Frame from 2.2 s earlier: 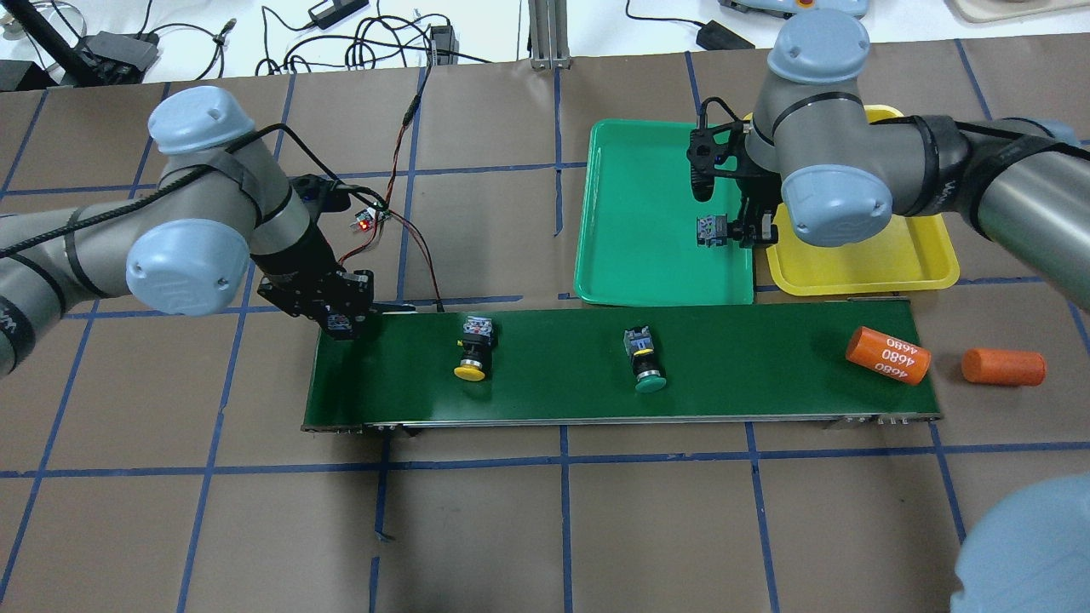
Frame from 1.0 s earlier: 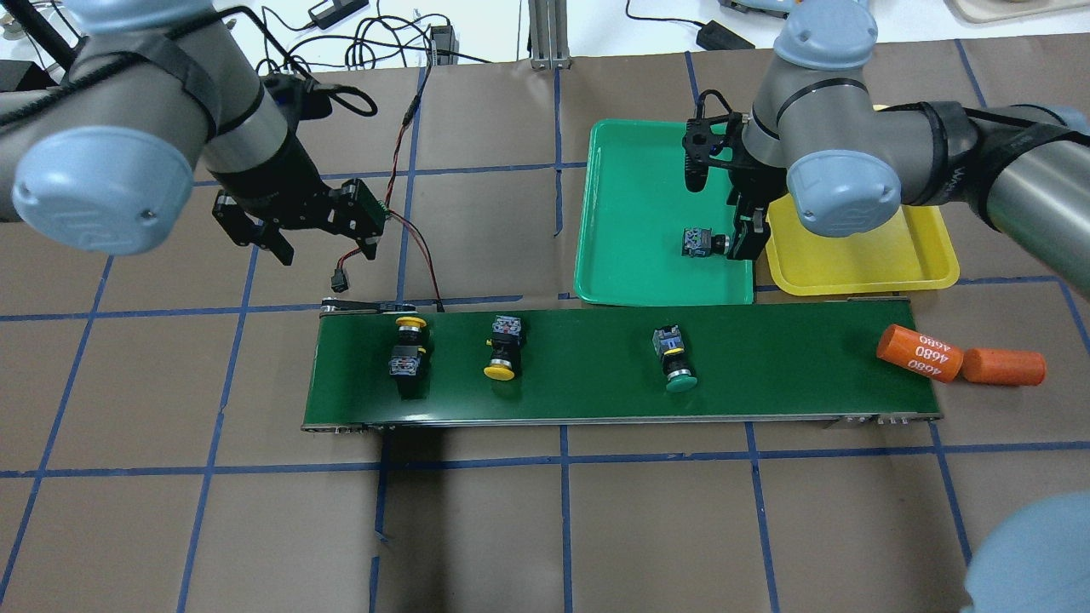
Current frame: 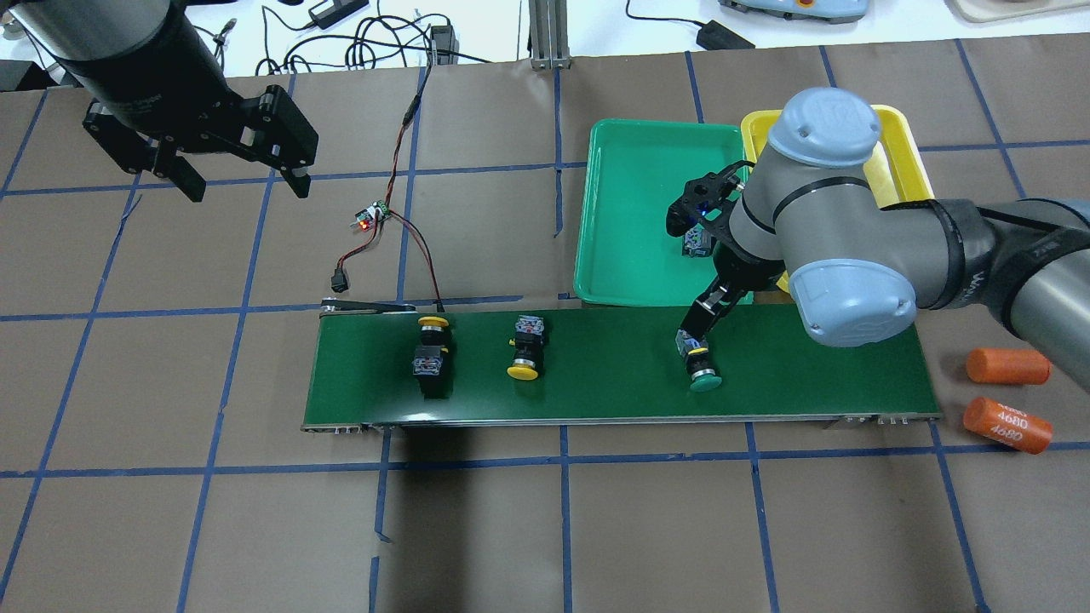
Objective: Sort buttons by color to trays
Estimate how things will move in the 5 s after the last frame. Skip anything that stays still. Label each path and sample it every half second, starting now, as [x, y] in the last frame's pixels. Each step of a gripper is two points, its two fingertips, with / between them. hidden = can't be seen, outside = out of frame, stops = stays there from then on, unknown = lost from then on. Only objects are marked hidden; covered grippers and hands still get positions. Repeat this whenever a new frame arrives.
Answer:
green push button: [698, 358] [704, 358] [722, 355] [720, 318] [678, 241] [639, 216] [627, 233] [620, 243] stops
yellow push button: [526, 347] [532, 347] [548, 346] [560, 346] [573, 346] [585, 346] [599, 346] [613, 345] [627, 345] [640, 344] [654, 344]
yellow push button with bulky base: [431, 349] [437, 349] [452, 348] [465, 347] [477, 347] [488, 347] [502, 346] [516, 346] [529, 346] [542, 346] [556, 345]
orange cylinder with white text: [1007, 426] [1003, 444] [1005, 432] [1007, 414] [1008, 405] stops
robot's left gripper: [209, 198]/[304, 194] [209, 195]/[305, 190] [217, 191]/[311, 187] [219, 194]/[311, 190] [219, 195]/[311, 191] [223, 186]/[313, 181] [224, 183]/[314, 177] stops
robot's right gripper: [698, 331]/[738, 290] [688, 356]/[729, 320] [698, 358]/[720, 339] [706, 326]/[722, 311] [655, 236]/[665, 219] [623, 219]/[636, 188] [640, 231]/[661, 183] [715, 217]/[742, 172] [747, 257]/[795, 222] [740, 300]/[804, 282] [734, 313]/[803, 310]

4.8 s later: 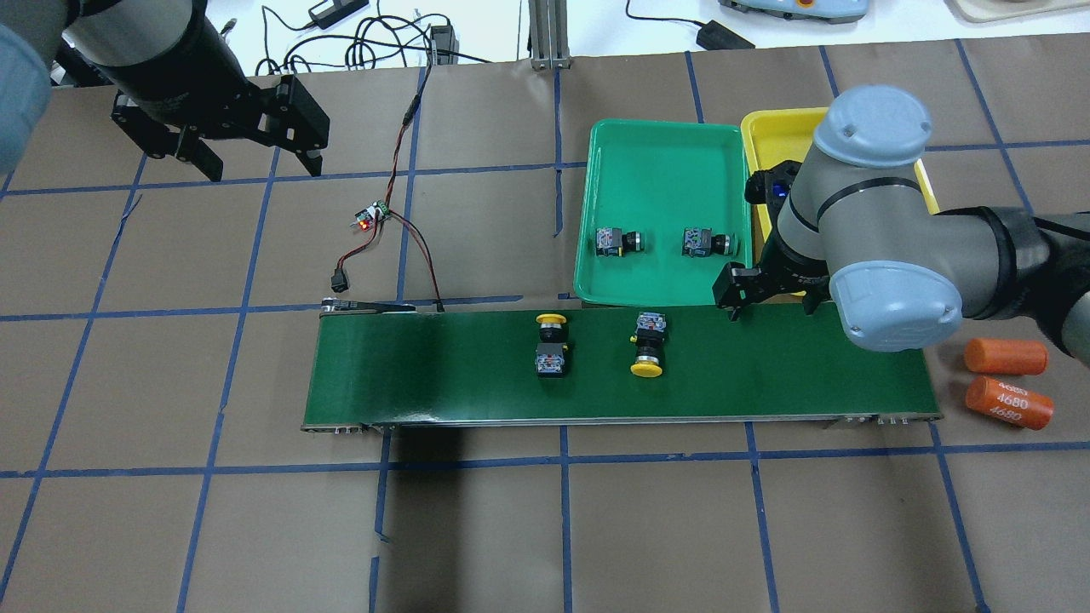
yellow push button: [649, 344] [663, 344] [678, 344] [692, 344] [705, 343] [719, 342] [734, 342] [746, 342] [759, 342] [767, 323] [775, 266]
yellow push button with bulky base: [550, 346] [566, 344] [580, 344] [593, 344] [606, 344] [621, 344] [635, 344] [648, 343] [661, 343] [675, 342] [690, 342]
robot's right gripper: [734, 311]/[803, 306] [734, 316]/[803, 314] [732, 316]/[801, 314] [729, 313]/[799, 313] [728, 314]/[798, 314] [728, 316]/[798, 317] [728, 318]/[798, 318] [727, 328]/[795, 328] [731, 337]/[793, 337] [747, 334]/[778, 334] [750, 263]/[781, 263]

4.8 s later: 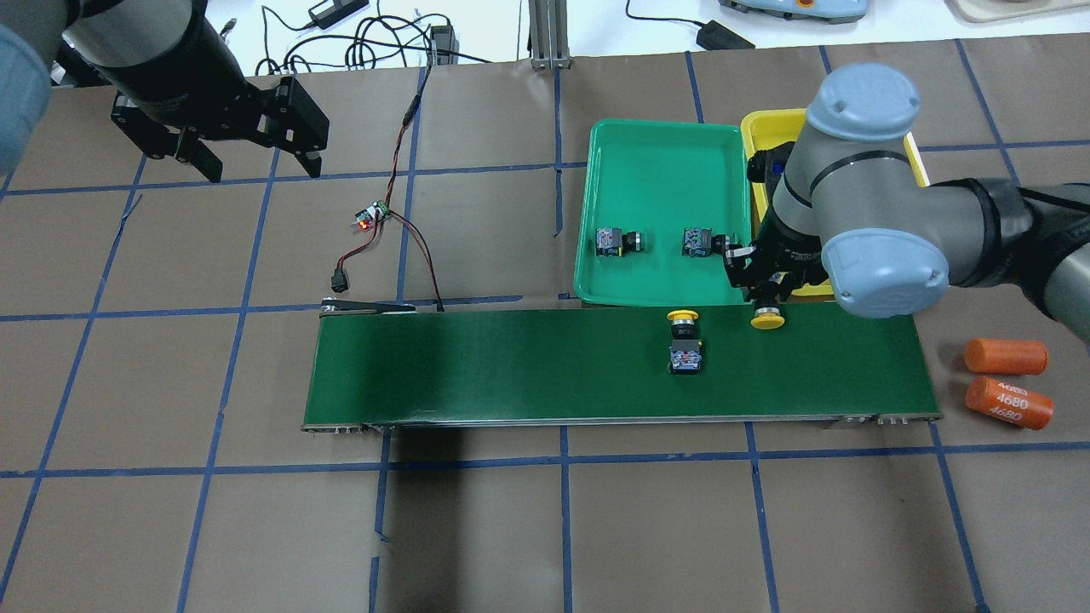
yellow push button: [768, 296] [787, 211] [805, 190] [817, 217] hidden hidden hidden hidden hidden hidden [817, 218]
yellow push button with bulky base: [685, 342] [699, 342] [711, 341] [725, 341] [739, 341] [753, 341] [762, 325] [770, 305] [791, 277] [823, 243] [853, 211]
robot's right gripper: [748, 295]/[779, 295] [768, 211]/[797, 211] [792, 190]/[823, 189] [776, 190]/[838, 187] [755, 241]/[822, 238] [734, 305]/[802, 302] [731, 324]/[791, 322] [750, 311]/[774, 310] [778, 240]/[802, 238] [833, 202]/[854, 199] [840, 202]/[880, 196]

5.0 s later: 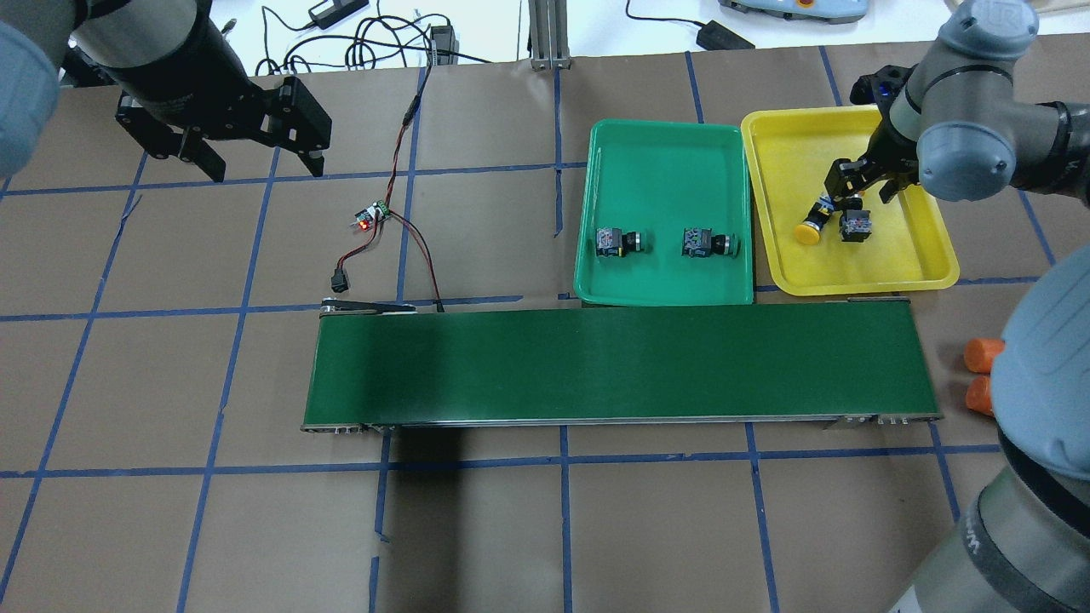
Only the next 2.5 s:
robot's right gripper: [841, 203]/[878, 197] [824, 184]/[889, 180] [758, 184]/[837, 181] [703, 189]/[794, 188] [710, 208]/[805, 206] [713, 218]/[809, 215]

